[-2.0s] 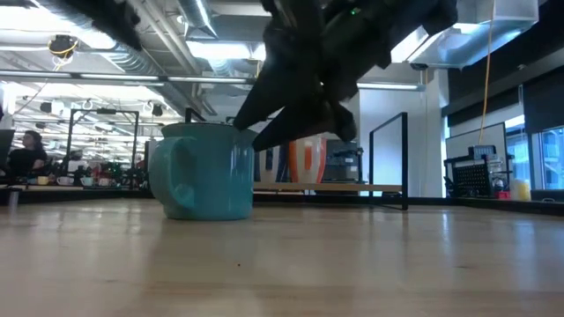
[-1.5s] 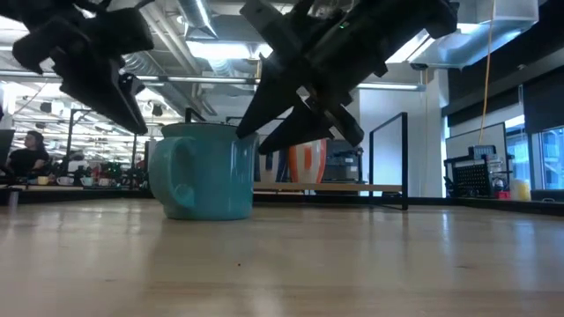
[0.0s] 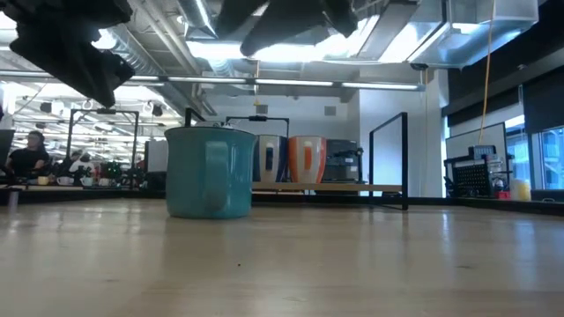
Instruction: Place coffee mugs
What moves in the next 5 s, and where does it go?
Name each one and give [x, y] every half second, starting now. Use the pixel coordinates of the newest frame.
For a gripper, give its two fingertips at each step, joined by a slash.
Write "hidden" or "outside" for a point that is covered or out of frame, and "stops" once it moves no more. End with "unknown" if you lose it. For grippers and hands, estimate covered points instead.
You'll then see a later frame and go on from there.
teal mug: [210, 173] [210, 173] [210, 173] [210, 173] [218, 171] [238, 154] [258, 135] [260, 143] [262, 151] [260, 154] [259, 155]
robot's left gripper: [108, 107]/[92, 98] [101, 110]/[83, 102] [101, 110]/[83, 103] [105, 111]/[87, 104] [107, 110]/[90, 104] [107, 110]/[90, 104] [99, 108]/[80, 101] stops
robot's right gripper: [220, 39]/[241, 54] [182, 90]/[223, 111] [200, 133]/[247, 145] [203, 168]/[238, 175] [218, 173]/[229, 174] [250, 138]/[260, 139] [267, 121]/[276, 122] [267, 133]/[275, 133] [263, 146]/[270, 146] [260, 157]/[268, 157] [262, 161]/[271, 161]

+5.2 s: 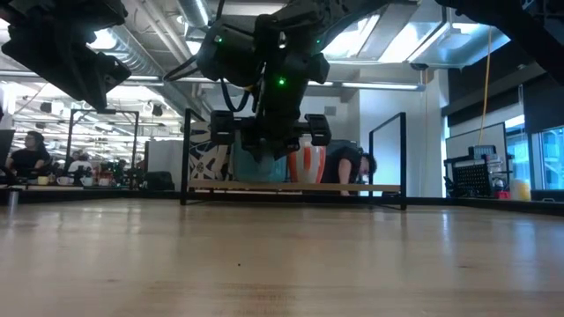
solid orange mug: hidden hidden hidden hidden hidden hidden hidden [75, 87] [253, 137] [269, 151] [284, 164]
robot's left gripper: [100, 108]/[82, 100] [100, 109]/[82, 101] [100, 108]/[82, 100] [47, 46]/[12, 18] outside outside outside [134, 96]/[132, 94] [272, 141]/[272, 141] [280, 160]/[281, 158] [277, 77]/[276, 67]
robot's right gripper: [259, 160]/[270, 161] [249, 155]/[276, 156] [241, 121]/[272, 128] [222, 15]/[271, 55] outside/[320, 42] outside/[351, 24] outside/[375, 12] outside outside outside outside

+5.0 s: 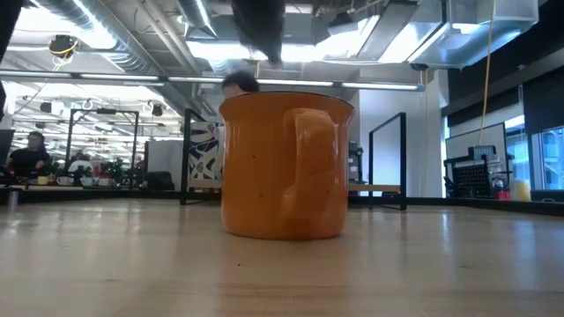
solid orange mug: [285, 165] [285, 165] [285, 165] [283, 165] [274, 167] [272, 167] [283, 151] [293, 134] [304, 119] [323, 124] [329, 133]
robot's left gripper: [276, 68]/[275, 57] outside outside outside outside outside outside outside outside outside outside
robot's right gripper: outside outside/[344, 36] outside/[344, 48] [282, 80]/[351, 119] [256, 153]/[317, 178] [285, 169]/[310, 177] [305, 155]/[319, 158] [313, 111]/[326, 114] [320, 107]/[331, 108] [362, 109]/[370, 110] [332, 127]/[339, 127]

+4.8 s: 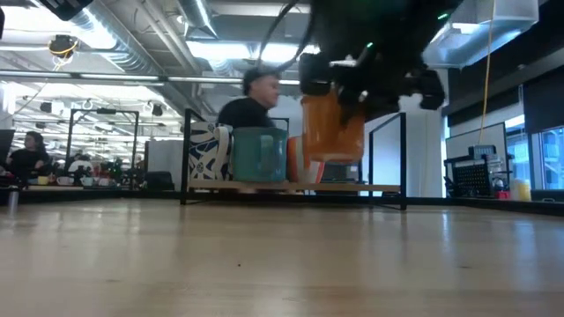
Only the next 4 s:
solid orange mug: [333, 126] [323, 140] [314, 155] stops
robot's left gripper: outside outside outside outside outside outside outside outside [171, 23]/[171, 22]
robot's right gripper: [343, 119]/[351, 120] [327, 134]/[334, 134] [319, 150]/[326, 151] [317, 154]/[327, 154] [311, 160]/[335, 160] [304, 106]/[329, 106] [354, 26]/[368, 29] [380, 39]/[380, 40] [434, 30]/[434, 31]

